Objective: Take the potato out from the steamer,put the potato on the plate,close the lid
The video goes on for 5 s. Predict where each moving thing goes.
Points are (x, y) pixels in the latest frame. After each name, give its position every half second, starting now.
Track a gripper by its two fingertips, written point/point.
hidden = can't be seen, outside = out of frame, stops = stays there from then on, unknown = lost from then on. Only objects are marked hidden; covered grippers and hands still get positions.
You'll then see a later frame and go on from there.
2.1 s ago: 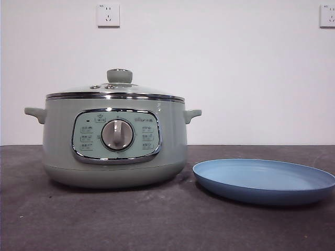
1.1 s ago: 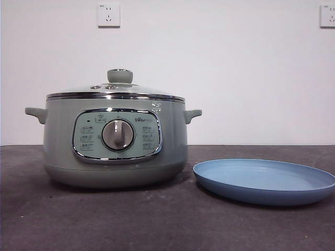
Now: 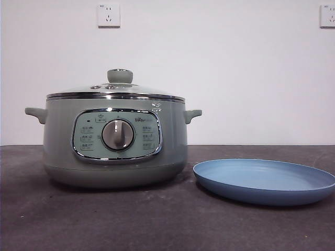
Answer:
glass lid with knob: (116, 88) (116, 88) (116, 88) (116, 88) (116, 88) (112, 74) (93, 33) (41, 0) hidden hidden hidden
left gripper: outside outside (68, 30)/(95, 15) (102, 68)/(134, 54) (111, 85)/(140, 78) (108, 66)/(128, 63) (95, 22)/(117, 20) outside outside outside outside
right gripper: outside outside outside outside outside outside outside (196, 0)/(228, 23) (112, 15)/(158, 50) (87, 97)/(136, 101) (96, 130)/(143, 131)

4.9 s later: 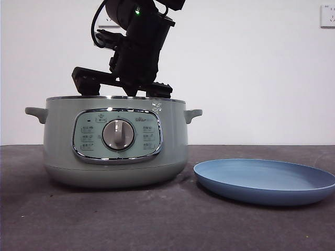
glass lid with knob: hidden hidden hidden hidden hidden hidden hidden (98, 56) (114, 85) (115, 88) (115, 88)
orange-brown potato: hidden hidden (160, 17) (262, 37) (258, 142) (260, 169) stops
left gripper: outside outside outside outside outside outside outside (95, 42)/(116, 40) (111, 77)/(131, 74) (111, 80)/(133, 75) (104, 64)/(136, 53)
right gripper: (94, 130)/(144, 131) (107, 131)/(136, 131) (138, 11)/(178, 16) (236, 39)/(282, 24) (234, 139)/(276, 135) (234, 164)/(279, 162) (245, 94)/(296, 102) (261, 3)/(311, 19) outside outside outside

